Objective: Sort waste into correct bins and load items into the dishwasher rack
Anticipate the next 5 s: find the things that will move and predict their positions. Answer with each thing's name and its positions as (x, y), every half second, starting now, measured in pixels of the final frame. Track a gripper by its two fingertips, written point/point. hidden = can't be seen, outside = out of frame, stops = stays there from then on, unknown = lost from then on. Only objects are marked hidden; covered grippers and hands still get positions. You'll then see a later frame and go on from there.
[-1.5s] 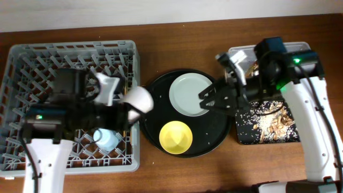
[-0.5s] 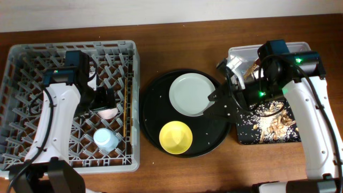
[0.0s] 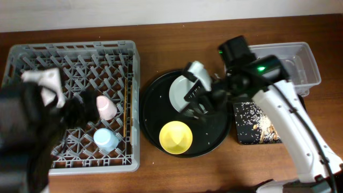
yellow bowl: (176, 137) (176, 137) (176, 137) (176, 137) (176, 137) (174, 118) (139, 67) (111, 53) (103, 66) hidden (103, 66)
robot's left gripper: (60, 99)/(96, 92) (51, 140)/(89, 132) (90, 128)/(118, 125) (184, 129)/(199, 136) (188, 142)/(193, 144) (188, 145)/(188, 145) (125, 41)/(125, 41) (101, 47)/(101, 47) (75, 65)/(76, 56) (173, 84)/(194, 87) (189, 110)/(189, 110)
robot's right gripper: (177, 117)/(186, 100) (181, 98)/(207, 93) (238, 81)/(267, 87) stops

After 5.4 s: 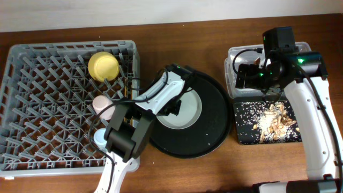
pale grey plate: (178, 108) (177, 108) (176, 107) (175, 106) (128, 57) (121, 63) (118, 73) (113, 77) stops
robot's left gripper: (160, 115)/(160, 115) (189, 104)/(213, 111) (195, 116)/(203, 119) (198, 111)/(198, 111) (135, 53)/(135, 53) (120, 54)/(120, 54) (103, 67)/(107, 63) (75, 68)/(93, 56) (63, 77)/(88, 65) stops
robot's right gripper: (239, 81)/(268, 87) (239, 81)/(268, 87) (239, 81)/(268, 87) (239, 81)/(268, 87) (239, 81)/(268, 87) (239, 81)/(268, 87) (239, 81)/(268, 87) (239, 81)/(268, 87) (239, 81)/(268, 87) (240, 81)/(269, 87) (285, 79)/(326, 78)

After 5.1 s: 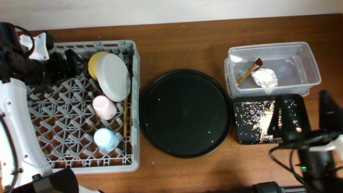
robot's left gripper: (63, 78)/(87, 65) (63, 78)/(87, 65) (63, 78)/(87, 65) (63, 78)/(87, 65) (45, 88)/(81, 81) (76, 161)/(114, 167) (68, 118)/(108, 125) (80, 123)/(108, 119) (82, 127)/(109, 122) stops
robot's right gripper: (277, 96)/(318, 90) (237, 112)/(265, 107) (235, 118)/(263, 113) stops

